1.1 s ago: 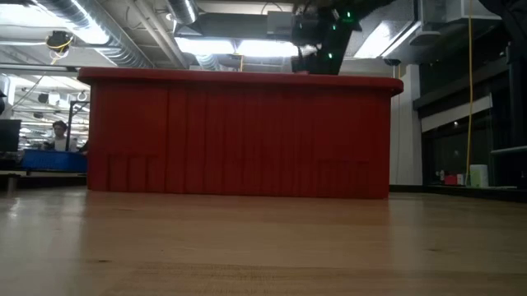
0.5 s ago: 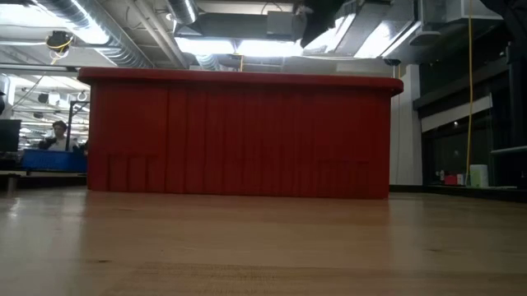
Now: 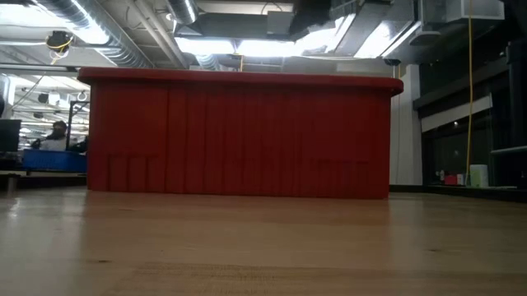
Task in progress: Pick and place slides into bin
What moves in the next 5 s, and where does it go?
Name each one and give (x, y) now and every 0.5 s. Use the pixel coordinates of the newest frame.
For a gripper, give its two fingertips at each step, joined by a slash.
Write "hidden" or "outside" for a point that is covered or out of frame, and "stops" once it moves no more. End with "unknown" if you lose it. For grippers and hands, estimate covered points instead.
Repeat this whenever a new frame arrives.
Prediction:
left gripper: outside outside (145, 24)/(142, 26) (152, 42)/(148, 45) (151, 41)/(148, 45) (149, 36)/(147, 40) (146, 28)/(144, 33) (145, 29)/(143, 34) (144, 36)/(142, 42) stops
right gripper: (288, 33)/(292, 35) (270, 34)/(274, 36) outside (365, 1)/(370, 3) (365, 1)/(370, 3) outside outside outside outside outside outside

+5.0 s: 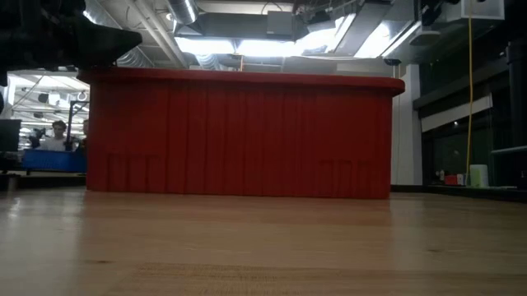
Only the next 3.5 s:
right gripper: outside (422, 26)/(427, 30) (425, 47)/(428, 52) (437, 39)/(439, 45) (439, 45)/(442, 50) (418, 59)/(421, 63) stops

